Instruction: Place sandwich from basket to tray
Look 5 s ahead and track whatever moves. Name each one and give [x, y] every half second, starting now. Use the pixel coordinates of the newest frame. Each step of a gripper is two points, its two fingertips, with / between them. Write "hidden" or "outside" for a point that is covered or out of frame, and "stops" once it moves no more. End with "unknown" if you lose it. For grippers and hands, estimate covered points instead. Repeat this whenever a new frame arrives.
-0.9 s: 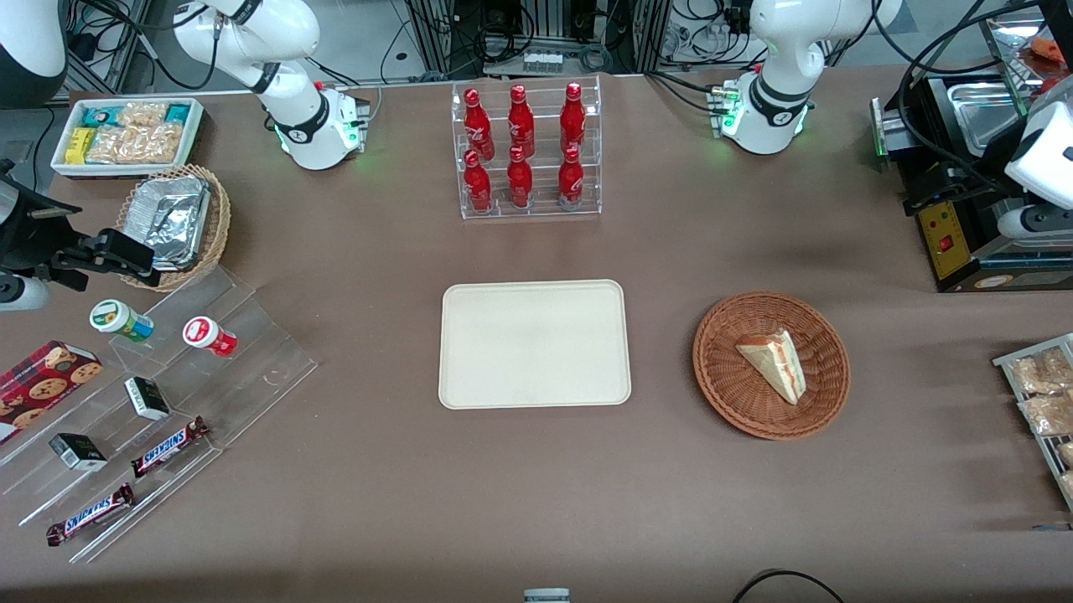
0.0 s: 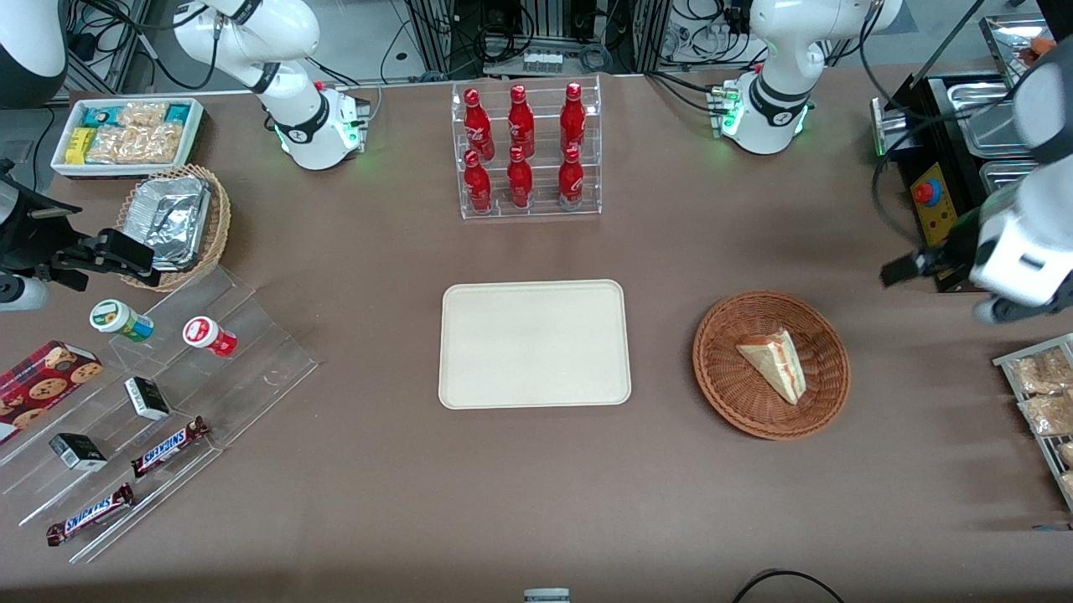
triangular sandwich: [775, 363] [775, 363] [775, 363] [775, 363] [775, 363] [776, 366] [773, 351] [694, 327] [586, 331] [536, 348] [528, 348]
gripper: [887, 278]/[945, 261] [809, 340]/[851, 309] [786, 353]/[821, 322] [771, 359]/[803, 329] [764, 365]/[794, 336] [767, 363]/[785, 345] [771, 345]/[777, 340] [689, 293]/[696, 290] [569, 293]/[576, 292] [533, 321]/[539, 321] [523, 324]/[532, 323]

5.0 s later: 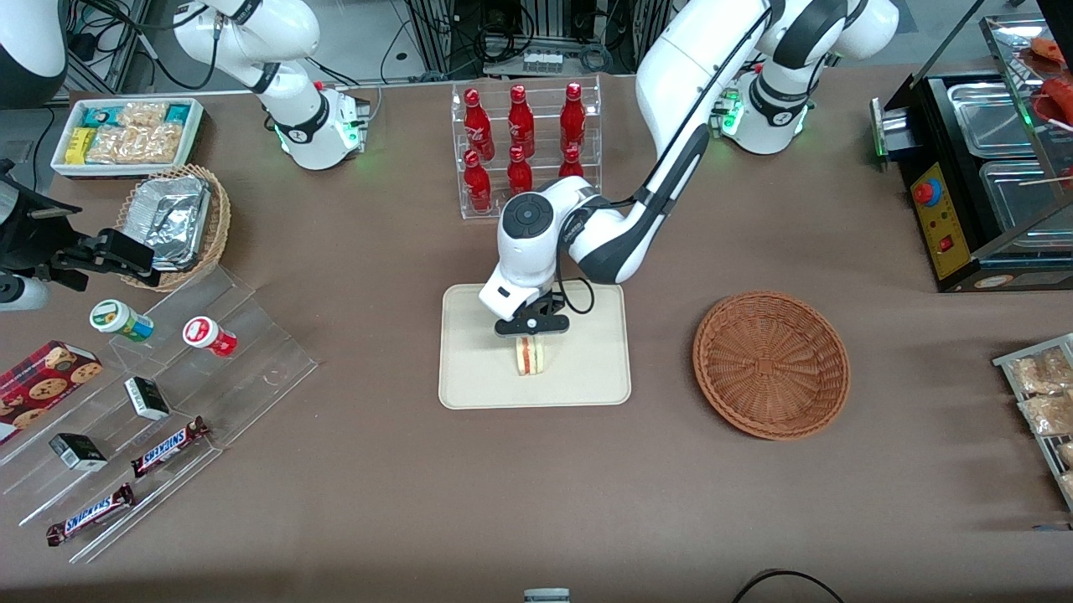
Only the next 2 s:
gripper: [523, 324]/[532, 323] [511, 312]/[554, 305] [609, 279]/[665, 259] [777, 267]/[842, 252] [905, 259]/[973, 251]

